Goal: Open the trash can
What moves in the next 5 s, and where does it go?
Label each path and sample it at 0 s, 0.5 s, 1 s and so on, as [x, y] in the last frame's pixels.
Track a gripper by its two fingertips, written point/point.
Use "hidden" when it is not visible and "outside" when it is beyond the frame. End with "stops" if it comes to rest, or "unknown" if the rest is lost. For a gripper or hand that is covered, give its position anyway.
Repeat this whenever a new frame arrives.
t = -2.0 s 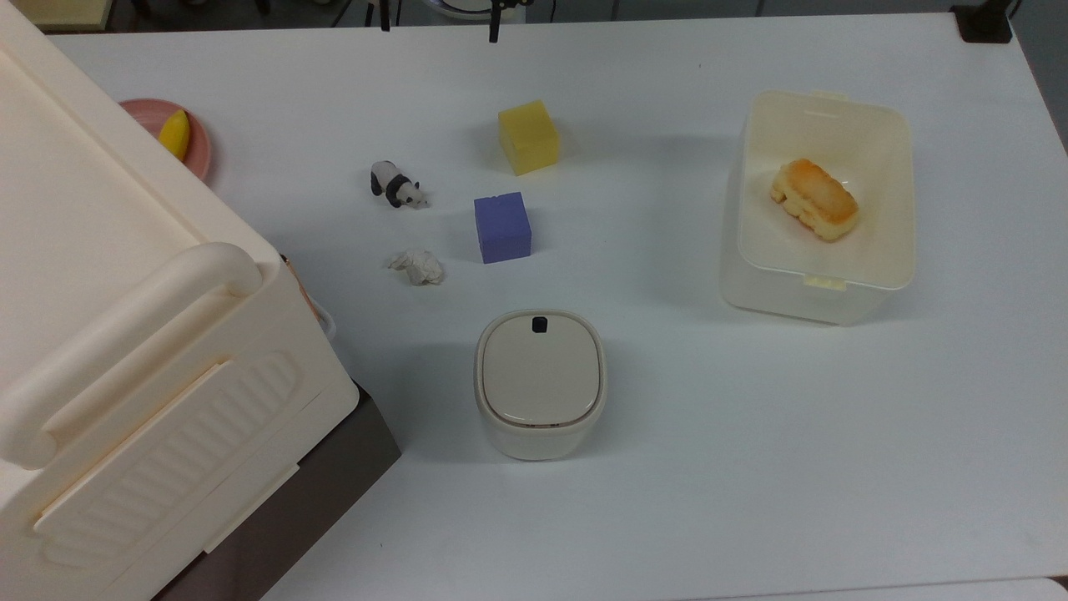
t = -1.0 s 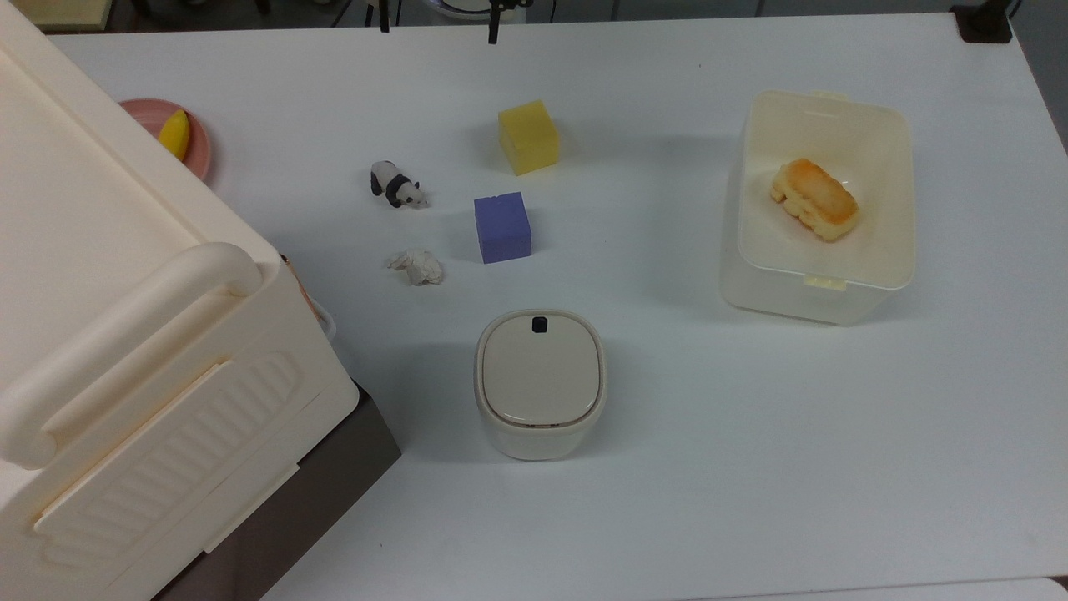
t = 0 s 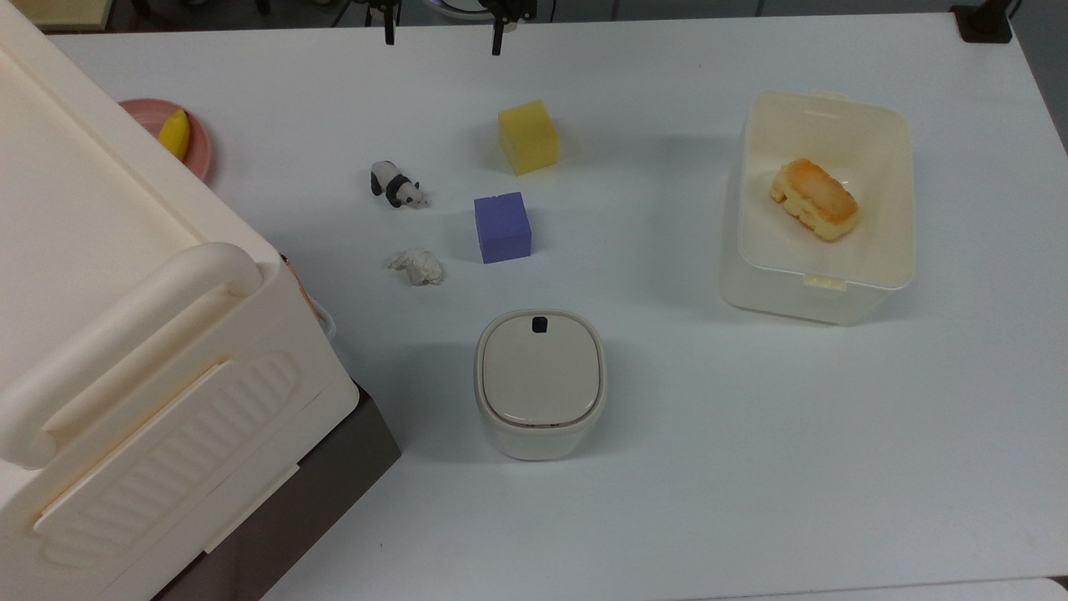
gripper: [397, 43]/[492, 53] [398, 42]/[493, 52] [399, 42]/[494, 49] [396, 42]/[491, 49] [398, 42]/[492, 49] [431, 55]/[458, 57] [442, 57]/[443, 57] [451, 112]/[452, 112] [477, 199]/[478, 199] [485, 262]/[486, 262] [505, 276]/[506, 275]

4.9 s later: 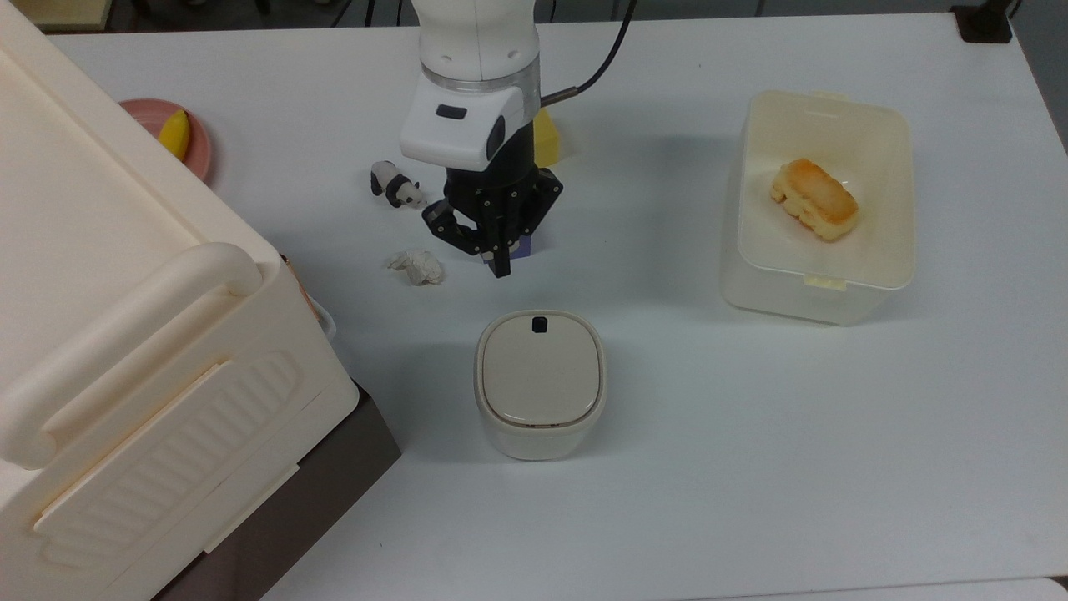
gripper: [500, 273]/[501, 273] [528, 308]/[528, 308] [532, 314]/[533, 314] [543, 323]/[543, 323] [541, 327]/[541, 326] [537, 328]/[538, 328] [537, 328]/[538, 328] [550, 329]/[551, 328] [518, 317]/[552, 304] [431, 234]/[524, 205] [399, 96]/[494, 76]

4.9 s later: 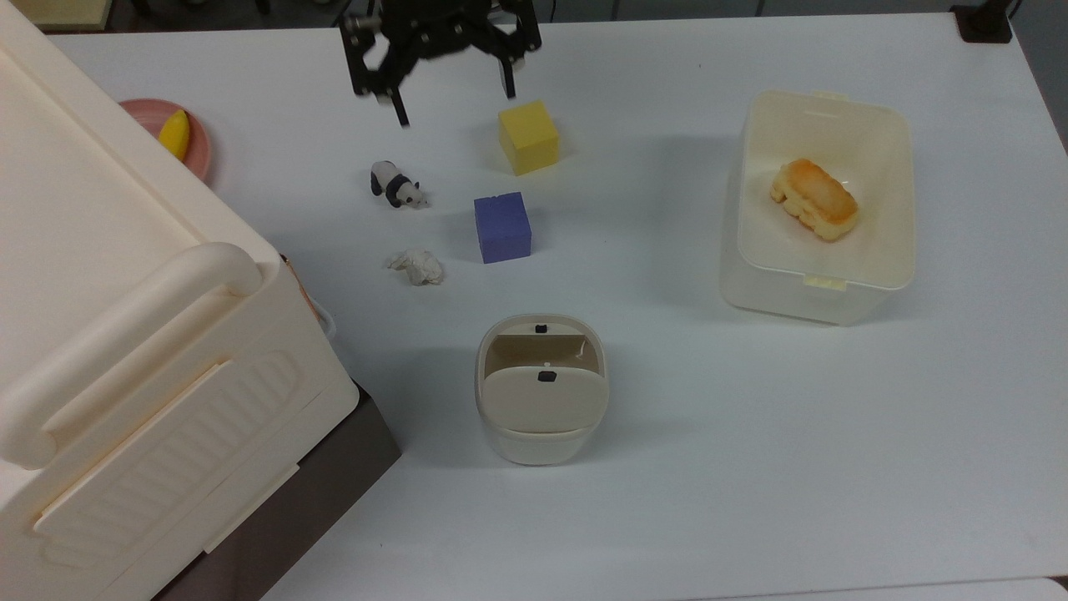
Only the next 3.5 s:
gripper: [407, 117]/[502, 93] [407, 8]/[503, 2] [409, 7]/[506, 12] [403, 13]/[499, 21] [407, 12]/[503, 24] [384, 11]/[480, 25] [400, 12]/[496, 24] [392, 11]/[489, 23]

